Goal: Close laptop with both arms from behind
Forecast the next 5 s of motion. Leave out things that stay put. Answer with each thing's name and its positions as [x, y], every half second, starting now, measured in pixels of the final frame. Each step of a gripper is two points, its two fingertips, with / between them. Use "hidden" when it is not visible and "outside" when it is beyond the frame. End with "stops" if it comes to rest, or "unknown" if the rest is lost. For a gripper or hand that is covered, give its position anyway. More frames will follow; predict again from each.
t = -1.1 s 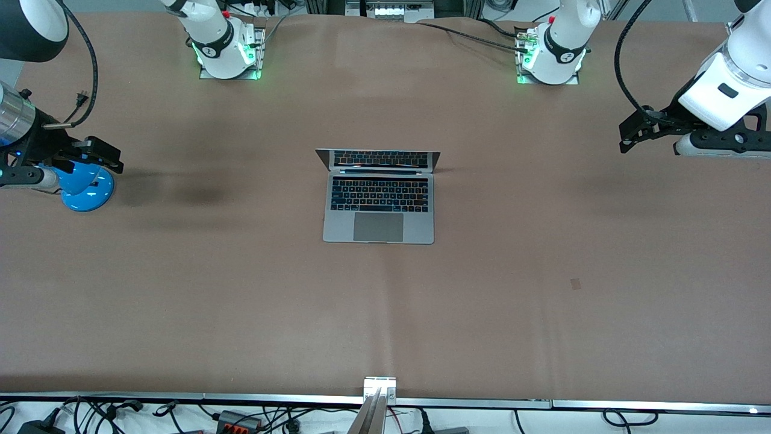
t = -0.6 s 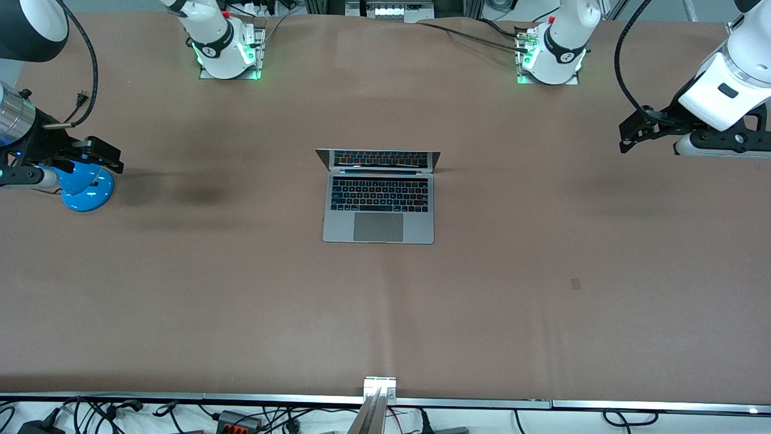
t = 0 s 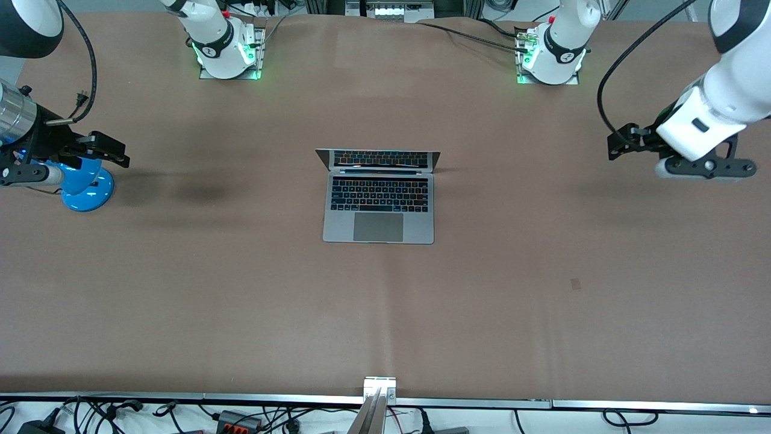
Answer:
robot's left gripper: [610, 156]/[657, 158] [605, 140]/[626, 142] [537, 117]/[538, 117] [457, 98]/[457, 98] [432, 83]/[433, 83] [427, 91]/[428, 91] [410, 125]/[411, 125] [412, 140]/[413, 140] [415, 155]/[416, 155] [412, 179]/[413, 179] [418, 194]/[418, 195]
robot's right gripper: [83, 165]/[127, 163] [100, 160]/[124, 159] [150, 159]/[150, 159] [227, 166]/[228, 166] [279, 147]/[279, 147] [310, 129]/[310, 129] [314, 138]/[314, 138] [319, 155]/[320, 155] [327, 173]/[327, 173] [326, 199]/[326, 199] [328, 222]/[328, 222]

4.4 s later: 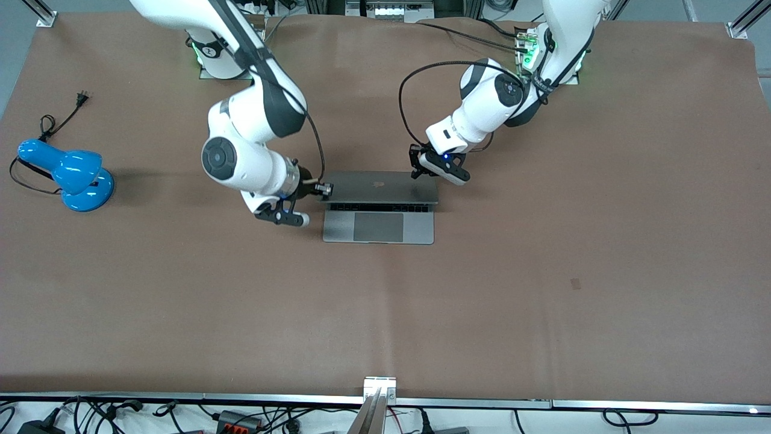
robot's left gripper: [412, 176]/[412, 176] [417, 188]/[418, 188] [414, 209]/[414, 210] [415, 211]/[415, 211] [415, 212]/[416, 212] [410, 220]/[410, 220] [427, 226]/[428, 226] [490, 219]/[490, 219] [545, 201]/[556, 206] [599, 179]/[645, 186] [645, 162]/[696, 163]
robot's right gripper: [326, 193]/[326, 193] [327, 219]/[327, 219] [330, 228]/[331, 228] [331, 236]/[331, 236] [302, 244]/[302, 244] [259, 227]/[259, 228] [221, 211]/[221, 211] [184, 209]/[184, 209] [130, 189]/[132, 189] [102, 173]/[132, 172] [72, 157]/[118, 157]

